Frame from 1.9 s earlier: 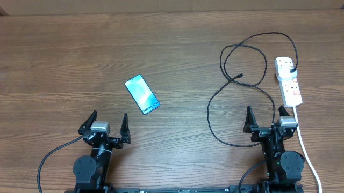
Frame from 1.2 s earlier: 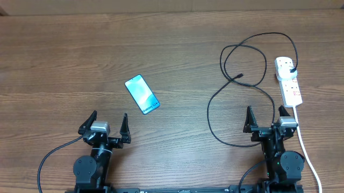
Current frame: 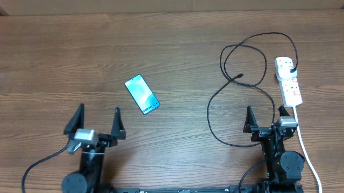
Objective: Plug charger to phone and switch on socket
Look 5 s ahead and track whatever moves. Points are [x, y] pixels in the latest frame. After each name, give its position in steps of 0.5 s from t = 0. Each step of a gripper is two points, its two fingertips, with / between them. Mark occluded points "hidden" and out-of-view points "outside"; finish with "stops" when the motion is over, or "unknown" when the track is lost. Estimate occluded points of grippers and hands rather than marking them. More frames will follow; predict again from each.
robot's left gripper: [84, 104]/[117, 107] [74, 92]/[110, 95] [82, 72]/[117, 75] [88, 87]/[119, 82] [103, 82]/[127, 64] [123, 88]/[144, 73] [129, 97]/[149, 85] [133, 97]/[153, 85] [134, 101]/[154, 89] [135, 100]/[151, 90] [135, 99]/[150, 90]

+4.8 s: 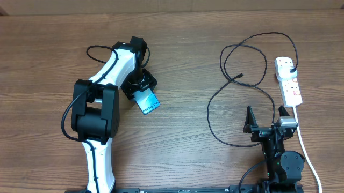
blue-screen Galaxy phone: [142, 94] [145, 93] [154, 92] [171, 90] [179, 83] [185, 77] [185, 74] stops
robot's left gripper: [135, 100]/[150, 90] [135, 98]/[151, 90] [145, 95]/[162, 87] [166, 96]/[179, 83] [178, 87]/[187, 71] [182, 83]/[188, 65] stops
robot's right gripper: [251, 107]/[280, 107] [251, 107]/[280, 107] [251, 107]/[280, 107] [251, 107]/[280, 107] [251, 107]/[280, 107] [241, 109]/[262, 105] [243, 109]/[247, 112] [244, 95]/[260, 100] [187, 87]/[212, 85] [172, 79]/[199, 78] [178, 78]/[187, 77]

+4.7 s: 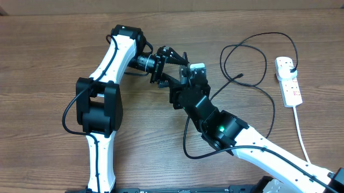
blue-screen Galaxy phone: [185, 74] [187, 73] [189, 72] [222, 77] [206, 86] [180, 88] [174, 88] [166, 96] [164, 92] [163, 90] [150, 88]
robot's left gripper: [183, 81]/[188, 64] [181, 81]/[187, 64] [178, 82]/[186, 60] [129, 65]/[137, 46] [99, 87]/[121, 83] [133, 102]/[137, 84] [159, 95]/[161, 77] [161, 95]/[163, 78] [163, 92]/[164, 84] [165, 90]/[165, 87] [160, 94]/[160, 93]
robot's right gripper: [173, 79]/[191, 77] [181, 78]/[186, 77] [185, 79]/[185, 79] [234, 80]/[235, 80] [214, 91]/[214, 91] [189, 90]/[189, 90] [182, 91]/[182, 91] [173, 98]/[173, 98] [175, 94]/[175, 94] [175, 94]/[175, 94] [176, 98]/[178, 118]

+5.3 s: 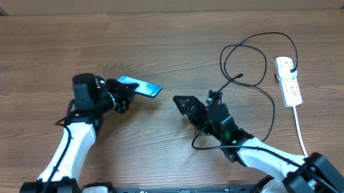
blue-screen Galaxy phone: [140, 87] [154, 85] [156, 85] [156, 85] [156, 85] [156, 85] [156, 85] [156, 85] [156, 85] [157, 80] [165, 72]
black charger cable: [250, 84] [250, 84] [250, 84] [250, 85] [251, 90] [252, 93] [251, 93] [251, 93] [251, 92] [251, 92] [249, 94]
robot's left gripper: [138, 87]/[138, 86] [153, 83]/[154, 83] [155, 84]/[155, 83] [155, 84]/[155, 83] [155, 84]/[155, 83] [155, 84]/[155, 83] [155, 84]/[155, 83] [155, 84]/[155, 83] [156, 84]/[156, 83] [156, 84]/[156, 84] [163, 63]/[163, 63]
robot's right gripper: [177, 98]/[188, 109] [220, 65]/[239, 81] [220, 81]/[233, 92] [226, 83]/[227, 83] [223, 96]/[223, 96] [206, 103]/[222, 106] [203, 115]/[227, 115] [212, 101]/[226, 106] [221, 99]/[228, 102] [221, 102]/[221, 102] [217, 98]/[217, 98]

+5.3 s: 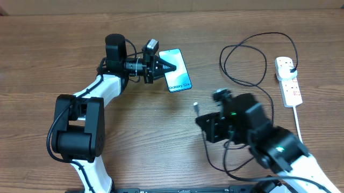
robot's right gripper: [198, 120]/[198, 120] [182, 109]/[182, 109] [183, 106]/[183, 106] [183, 105]/[183, 105] [183, 105]/[183, 105] [183, 105]/[183, 105] [183, 105]/[183, 105] [183, 105]/[183, 105] [183, 106]/[184, 106] stops

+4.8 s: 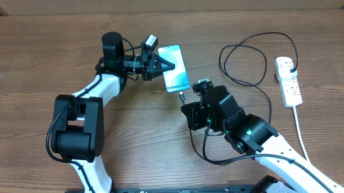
robot's right gripper: [184, 108]/[184, 108] [184, 107]/[184, 107] [184, 107]/[184, 107] [184, 107]/[184, 107] [184, 107]/[184, 107] [185, 106]/[185, 106] [183, 104]/[184, 104] [183, 102]/[183, 101] [184, 100]/[185, 99] [188, 94]/[198, 92] [177, 110]/[187, 107]

